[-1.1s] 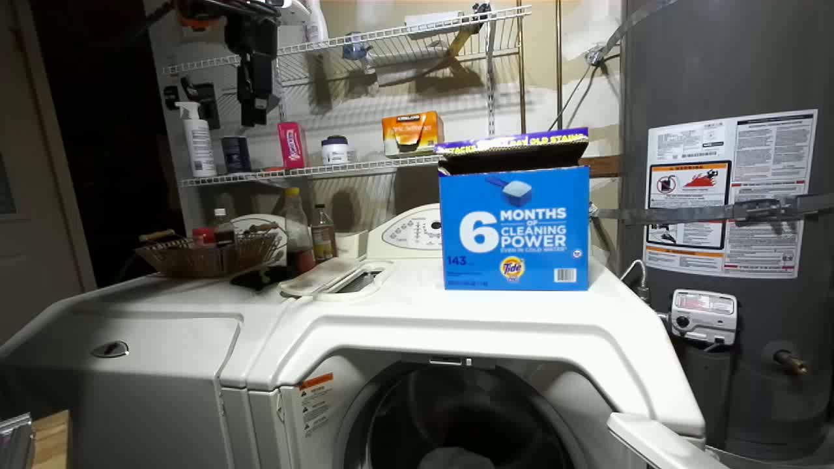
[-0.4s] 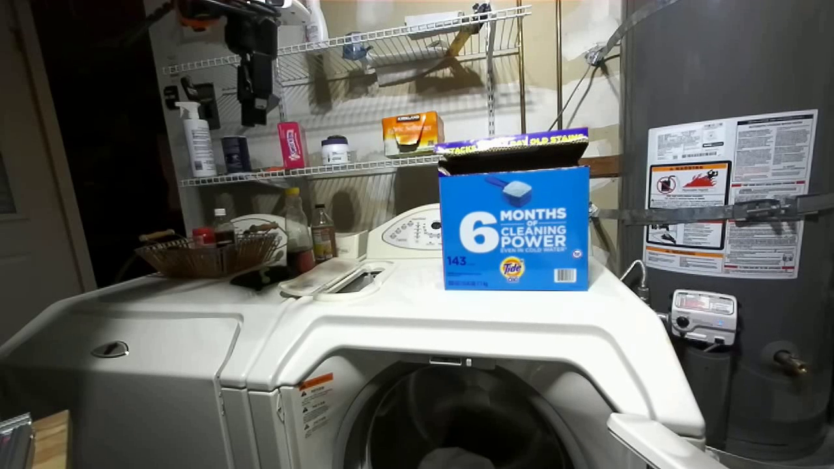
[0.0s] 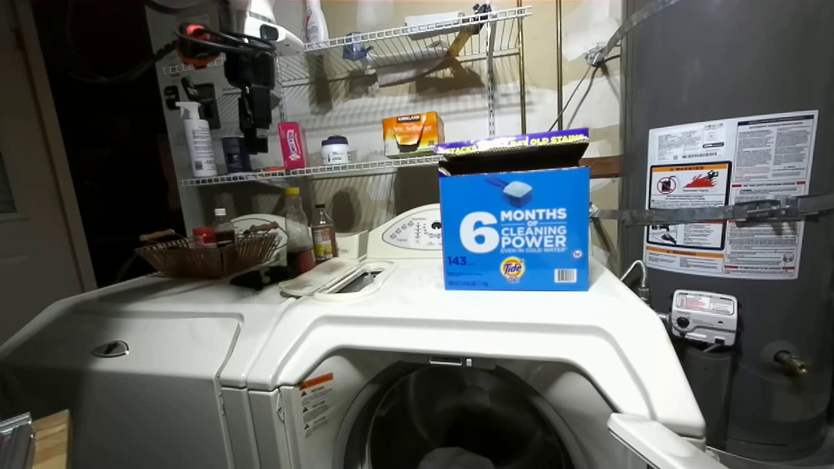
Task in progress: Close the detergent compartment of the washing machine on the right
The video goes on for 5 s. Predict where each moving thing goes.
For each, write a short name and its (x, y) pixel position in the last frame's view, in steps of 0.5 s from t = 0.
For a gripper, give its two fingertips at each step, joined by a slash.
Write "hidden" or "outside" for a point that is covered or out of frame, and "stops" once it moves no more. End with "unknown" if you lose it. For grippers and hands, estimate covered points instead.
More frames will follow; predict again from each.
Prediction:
gripper: (260, 153)/(253, 156) (275, 212)/(269, 211) (271, 245)/(260, 249) (268, 250)/(257, 255) (264, 260)/(247, 272) (281, 260)/(261, 274) (293, 263)/(273, 280) (301, 265)/(281, 283) (303, 266)/(284, 284) (308, 257)/(290, 276) (321, 229)/(306, 250)

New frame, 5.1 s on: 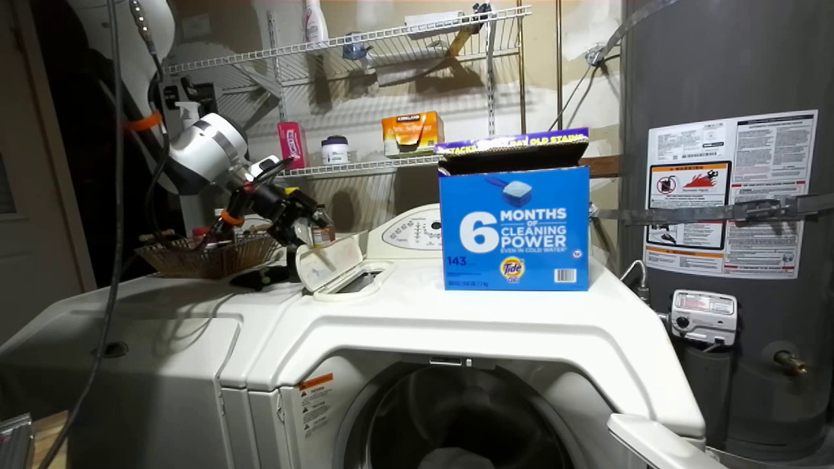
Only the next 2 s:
white detergent compartment lid: (330, 263) (344, 268) (353, 280) stops
gripper: (324, 227)/(308, 248) (341, 226)/(326, 247) (346, 226)/(332, 247) (327, 211)/(310, 220) (302, 186)/(286, 194)

